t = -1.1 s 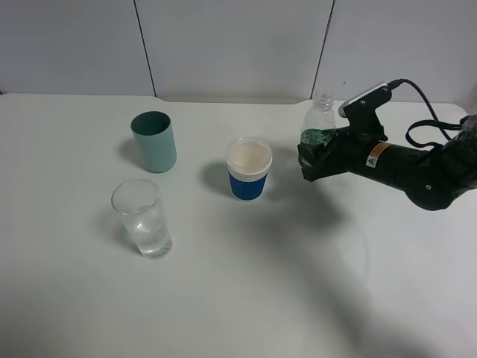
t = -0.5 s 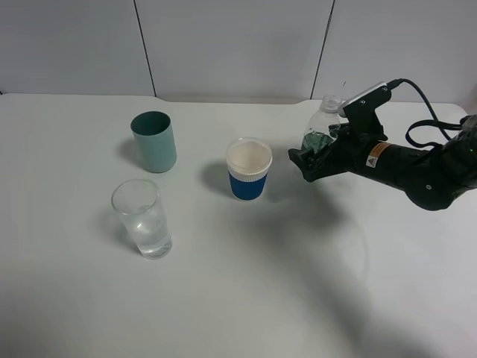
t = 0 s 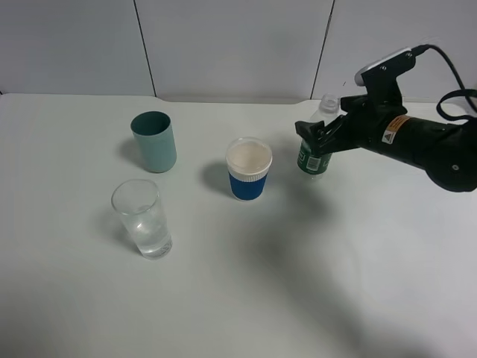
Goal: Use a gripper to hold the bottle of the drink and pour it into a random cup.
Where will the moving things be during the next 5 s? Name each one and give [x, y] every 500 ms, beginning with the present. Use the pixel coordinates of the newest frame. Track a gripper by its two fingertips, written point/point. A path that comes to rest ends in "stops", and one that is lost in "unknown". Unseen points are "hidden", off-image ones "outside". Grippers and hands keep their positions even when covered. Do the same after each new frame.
black gripper: [297, 125]/[332, 108] [325, 80]/[356, 75] outside outside outside outside outside outside outside outside outside

